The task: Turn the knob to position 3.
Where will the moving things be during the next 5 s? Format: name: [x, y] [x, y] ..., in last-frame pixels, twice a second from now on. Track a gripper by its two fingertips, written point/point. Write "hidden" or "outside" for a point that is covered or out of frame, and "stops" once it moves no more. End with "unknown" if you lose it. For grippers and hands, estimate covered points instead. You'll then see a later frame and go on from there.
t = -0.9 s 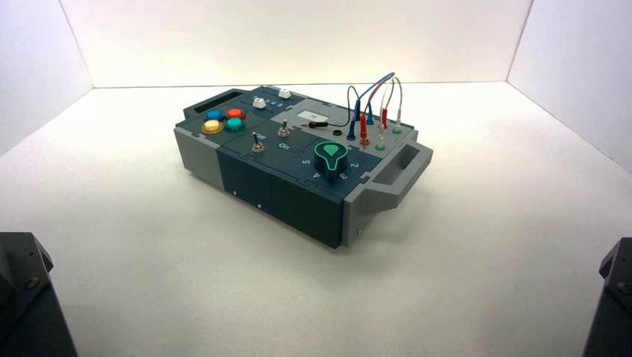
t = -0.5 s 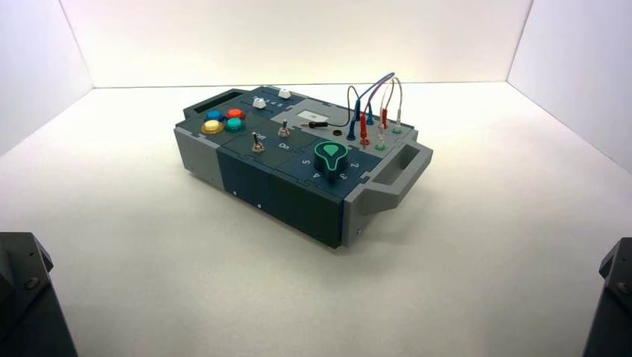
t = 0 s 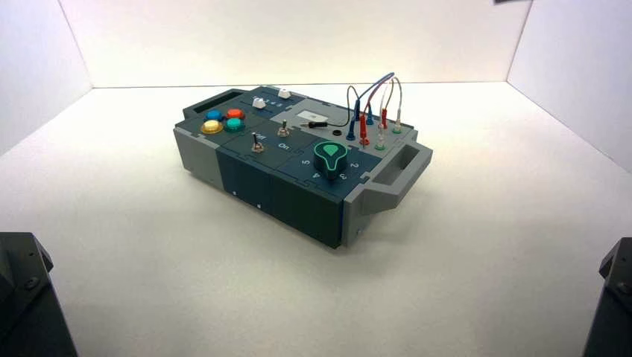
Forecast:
robot's right gripper: outside [467, 19]/[468, 19] [416, 62]/[416, 62] [353, 112]/[354, 112] [330, 156]/[331, 156] [315, 161]/[315, 161] [318, 170]/[318, 170] [322, 171]/[322, 171] [326, 174]/[326, 174] stops

